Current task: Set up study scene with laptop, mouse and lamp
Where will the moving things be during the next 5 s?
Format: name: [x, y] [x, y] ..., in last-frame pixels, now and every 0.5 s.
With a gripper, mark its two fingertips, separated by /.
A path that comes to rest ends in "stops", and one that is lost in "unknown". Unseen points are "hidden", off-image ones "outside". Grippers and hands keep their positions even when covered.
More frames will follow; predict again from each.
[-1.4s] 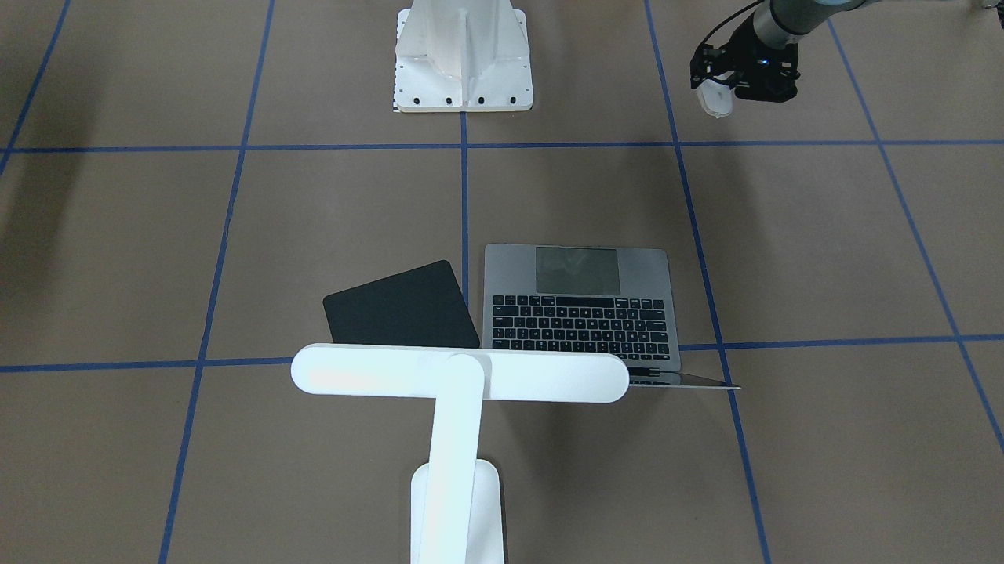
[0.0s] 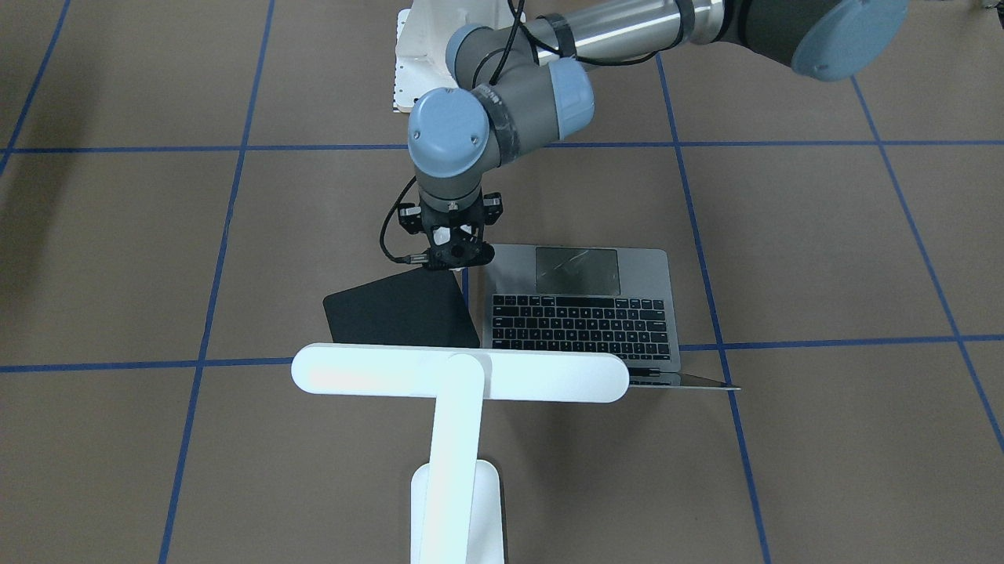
white computer mouse: [447, 235] [442, 261] [437, 287] [433, 306] stops
robot's left gripper: [470, 229]/[433, 233] [449, 277]/[413, 282] [449, 290]/[410, 296] [456, 289]/[400, 295] [501, 271]/[444, 273] [642, 230]/[582, 222] [837, 218]/[772, 204] [1002, 178]/[935, 163] outside outside outside

